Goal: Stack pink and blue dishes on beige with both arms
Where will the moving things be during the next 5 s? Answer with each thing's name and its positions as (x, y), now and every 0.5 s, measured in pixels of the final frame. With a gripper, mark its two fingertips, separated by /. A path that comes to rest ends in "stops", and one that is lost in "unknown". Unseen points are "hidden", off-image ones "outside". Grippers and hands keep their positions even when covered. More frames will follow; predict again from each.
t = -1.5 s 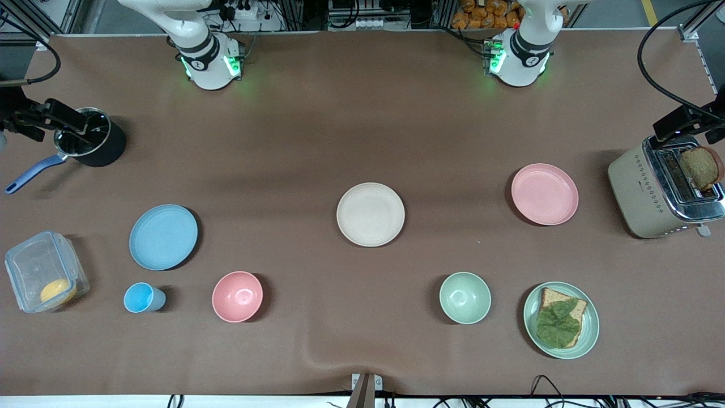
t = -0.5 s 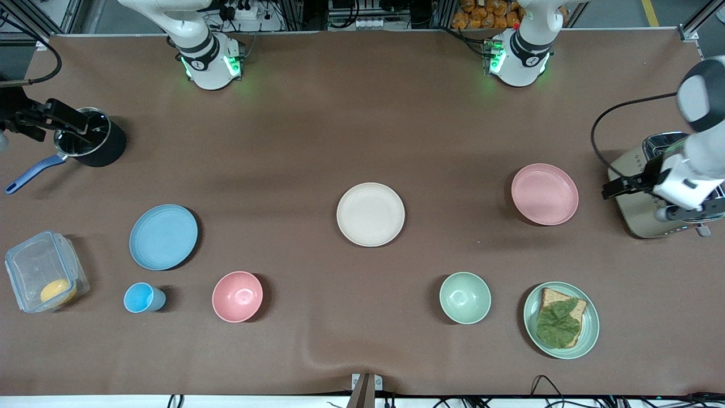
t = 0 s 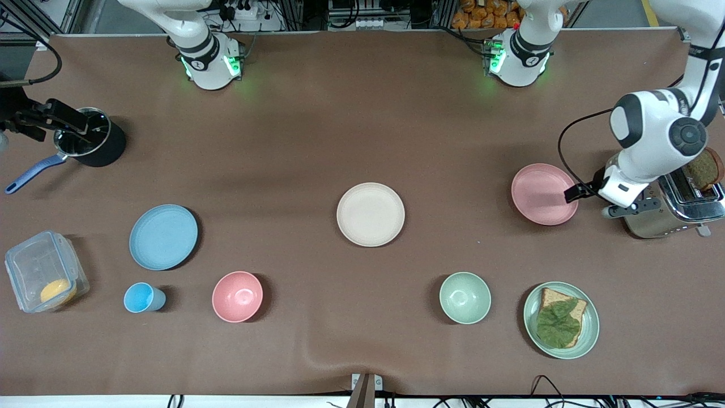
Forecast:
pink plate: (545, 194) (547, 200) (548, 207) (544, 210) (501, 226) (413, 213) (395, 211) (377, 209) stops
blue plate: (163, 237) (163, 237) (163, 237) (163, 237) (163, 237) (163, 237) (164, 237) (164, 237) (162, 231) (163, 225) (172, 223)
robot's left gripper: (568, 201)/(598, 195) (560, 201)/(586, 194) (564, 200)/(581, 195) (573, 204)/(576, 203) (534, 218)/(536, 218) (441, 202)/(443, 202) (406, 191)/(408, 191) (405, 200)/(406, 200) (402, 203)/(404, 203) (395, 210)/(409, 208) (463, 217)/(495, 208)
robot's right gripper: (47, 137)/(92, 138) (47, 137)/(92, 138) (56, 138)/(99, 139) (87, 192)/(120, 197) (113, 225)/(140, 233) (124, 231)/(150, 237) (134, 233)/(143, 235) (133, 232)/(134, 232) (123, 224)/(124, 224) (125, 219)/(126, 219) (135, 217)/(136, 217)

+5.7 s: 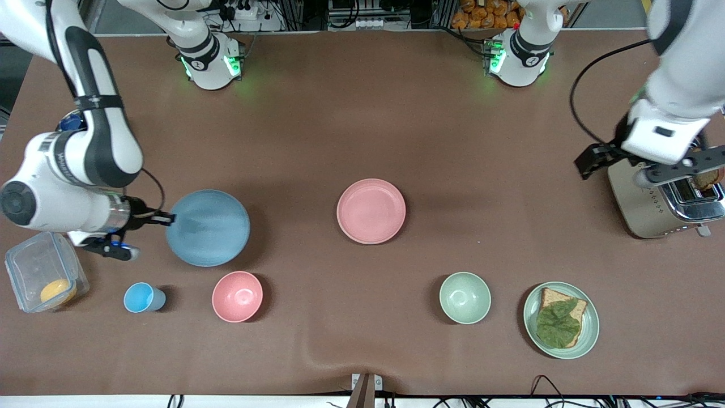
blue plate: (208, 228) (294, 217) (322, 213) (351, 208) (371, 206) stops
robot's left gripper: (582, 176)/(626, 163) (608, 161)/(654, 149) (622, 154)/(669, 141) (609, 152)/(657, 147) (604, 153)/(651, 151) (604, 153)/(651, 151) (604, 153)/(652, 151) (605, 152)/(653, 150) (607, 150)/(656, 148) stops
robot's right gripper: (170, 217)/(171, 218) (261, 205)/(262, 205) (337, 190)/(338, 190) (343, 189)/(344, 190) (344, 184)/(345, 185) (326, 186)/(340, 195) (243, 203)/(272, 214) (179, 204)/(211, 210) (108, 187)/(145, 187) (62, 162)/(103, 160) (48, 156)/(91, 155)

